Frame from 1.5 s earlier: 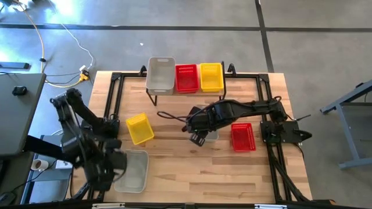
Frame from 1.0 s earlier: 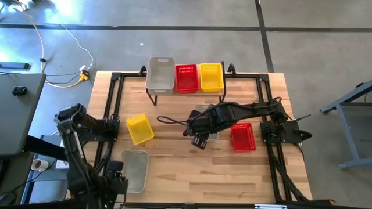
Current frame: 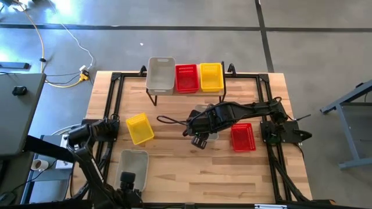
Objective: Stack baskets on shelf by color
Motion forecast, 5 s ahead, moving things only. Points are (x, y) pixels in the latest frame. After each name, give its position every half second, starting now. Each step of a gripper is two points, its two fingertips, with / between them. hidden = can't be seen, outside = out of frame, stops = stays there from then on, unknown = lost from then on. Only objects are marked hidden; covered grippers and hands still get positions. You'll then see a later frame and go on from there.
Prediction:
gray plastic basket: (132, 171) (133, 174) (133, 176) (138, 173) (149, 158) (164, 127) (163, 85) (157, 57) (158, 61) (159, 65) (160, 67)
robot's left gripper: (132, 189)/(130, 196) (132, 190)/(131, 194) (132, 197)/(132, 197) (137, 199)/(137, 199) (149, 185)/(149, 185) (163, 150)/(163, 150) (163, 110)/(163, 110) (158, 81)/(158, 81) (154, 85)/(154, 85) (157, 86)/(157, 86) (158, 87)/(158, 87)
robot's right gripper: (198, 131)/(201, 126) (198, 131)/(201, 126) (202, 131)/(204, 125) (205, 124)/(207, 118) (206, 121)/(208, 115) (205, 114)/(208, 109) (205, 106)/(209, 100) (206, 99)/(210, 94) (206, 94)/(211, 90) stops

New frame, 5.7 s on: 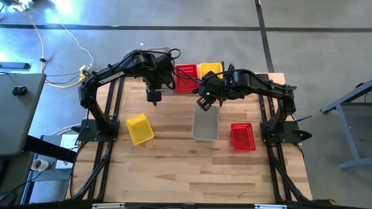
robot's left gripper: (159, 87)/(159, 87) (158, 86)/(158, 86) (158, 83)/(158, 87) (158, 81)/(158, 87) (156, 80)/(156, 86) (154, 84)/(155, 90) (157, 103)/(157, 109) (156, 118)/(155, 124) (154, 126)/(153, 132) stops
robot's right gripper: (206, 93)/(211, 89) (206, 94)/(211, 89) (206, 94)/(211, 89) (206, 95)/(211, 91) (205, 100)/(210, 95) (205, 112)/(209, 108) (208, 123)/(211, 117) (218, 137)/(219, 131) (236, 147)/(237, 141) (245, 154)/(245, 149) (245, 155)/(246, 150)

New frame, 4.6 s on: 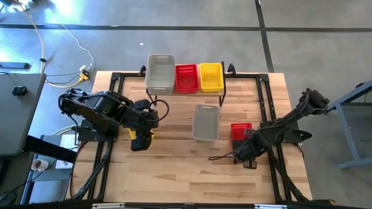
red plastic basket: (243, 137) (242, 137) (242, 138) (234, 138) (227, 114) (215, 93) (203, 74) (194, 68) (188, 68) stops
robot's left gripper: (153, 127)/(153, 134) (154, 126)/(153, 133) (154, 125)/(154, 132) (155, 118)/(156, 125) (157, 100)/(158, 107) (154, 84)/(155, 91) (152, 81)/(154, 87) (153, 83)/(155, 89) (154, 87)/(156, 92) stops
robot's right gripper: (245, 155)/(245, 149) (246, 155)/(247, 150) (243, 154)/(243, 153) (236, 152)/(236, 152) (228, 131)/(228, 131) (215, 107)/(215, 107) (205, 92)/(205, 92) (200, 79)/(200, 79) (194, 84)/(194, 84) stops

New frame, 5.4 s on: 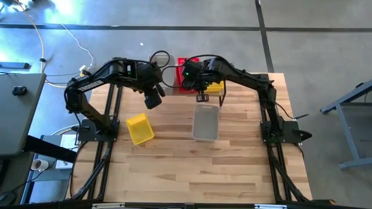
robot's left gripper: (154, 87)/(156, 92) (154, 87)/(156, 92) (154, 87)/(156, 92) (154, 87)/(156, 92) (154, 86)/(156, 92) (154, 86)/(156, 92) (154, 86)/(156, 92) (154, 86)/(156, 92) (155, 93)/(157, 99) (142, 113)/(145, 118) (131, 125)/(136, 127)
robot's right gripper: (196, 86)/(196, 86) (195, 87)/(195, 84) (197, 87)/(197, 84) (201, 89)/(201, 86) (197, 91)/(197, 88) (191, 91)/(191, 89) (189, 91)/(189, 89) (185, 89)/(185, 87) (188, 80)/(189, 79) (197, 79)/(197, 78) (200, 81)/(200, 79)

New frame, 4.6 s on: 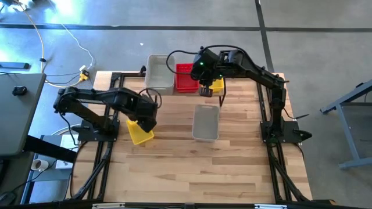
yellow plastic basket: (139, 128) (139, 128) (139, 128) (140, 129) (147, 130) (157, 131) (168, 132) (174, 127) (173, 121) stops
robot's left gripper: (140, 116)/(144, 120) (130, 127)/(136, 129) (128, 132)/(133, 133) (128, 135)/(133, 136) (133, 138)/(135, 138) (145, 140)/(145, 140) (159, 136)/(159, 136) (165, 131)/(165, 131) (163, 124)/(163, 124) stops
robot's right gripper: (198, 80)/(199, 78) (200, 81)/(200, 80) (200, 83)/(200, 81) (200, 83)/(200, 81) (201, 86)/(201, 84) (197, 109)/(197, 107) (194, 132)/(193, 130) (185, 146)/(184, 143) (178, 149)/(176, 143) (175, 144)/(173, 139) (177, 139)/(175, 134)

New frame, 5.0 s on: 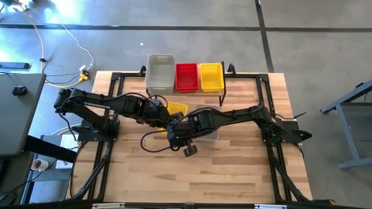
yellow plastic basket: (173, 119) (175, 121) (177, 122) (180, 121) (186, 108) (192, 95) (202, 76) (212, 56) (211, 63) (211, 70) (211, 71)
robot's left gripper: (164, 123)/(164, 123) (166, 123)/(166, 123) (165, 123)/(168, 124) (166, 119)/(170, 121) (168, 119)/(171, 121) (168, 108)/(171, 110) (167, 101)/(170, 103) stops
robot's right gripper: (177, 139)/(175, 134) (178, 135)/(178, 135) (179, 136)/(179, 136) (186, 139)/(186, 138) (193, 137)/(193, 137) (199, 117)/(199, 117) (212, 83)/(212, 83) (217, 73)/(217, 73) (220, 78)/(220, 78) (219, 83)/(219, 83) (220, 83)/(220, 83)

